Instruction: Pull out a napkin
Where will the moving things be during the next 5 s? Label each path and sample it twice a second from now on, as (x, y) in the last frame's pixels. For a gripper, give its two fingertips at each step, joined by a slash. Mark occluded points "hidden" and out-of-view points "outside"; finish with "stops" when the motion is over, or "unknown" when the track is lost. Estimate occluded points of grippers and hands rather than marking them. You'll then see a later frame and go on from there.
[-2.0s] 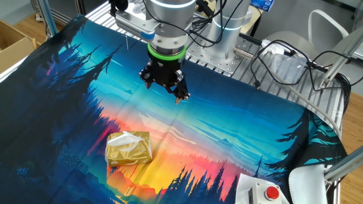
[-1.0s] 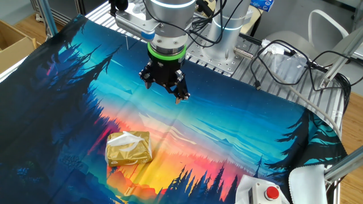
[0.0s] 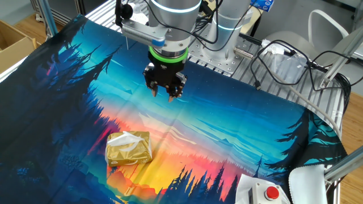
black two-finger gripper: (154, 96)/(170, 101) (158, 99)/(164, 100) (156, 100)/(159, 101) (151, 103)/(154, 104) (143, 108)/(146, 108) (137, 114)/(139, 114) (132, 121)/(135, 121) (127, 127)/(130, 128) (122, 131)/(130, 133) (116, 132)/(135, 138) (112, 133)/(139, 142)

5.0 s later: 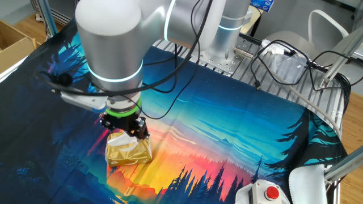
white napkin: (125, 140) (125, 140) (125, 140) (125, 140) (124, 141) (123, 141) (121, 136) (119, 129) (123, 123) (139, 117) (162, 112)
black two-finger gripper: (112, 133)/(139, 142) (112, 134)/(138, 142) (116, 135)/(135, 141) (121, 136)/(130, 139) (124, 137)/(127, 139) (123, 136)/(125, 137) (124, 124)/(127, 125) (126, 112)/(128, 112) (132, 104)/(134, 104) (147, 98)/(150, 99) (168, 93)/(171, 93)

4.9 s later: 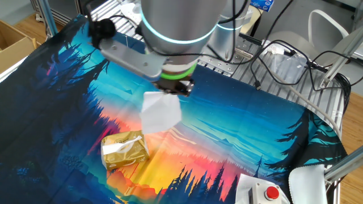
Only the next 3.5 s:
white napkin: (161, 112) (170, 109) (180, 106) (189, 111) (203, 129) (213, 143) (190, 166) (167, 189)
black two-finger gripper: (166, 93)/(168, 94) (176, 89)/(179, 90) (187, 85)/(189, 86) (190, 83)/(195, 85) (188, 81)/(198, 86) (186, 80)/(200, 86) (182, 76)/(205, 87) (177, 72)/(210, 88)

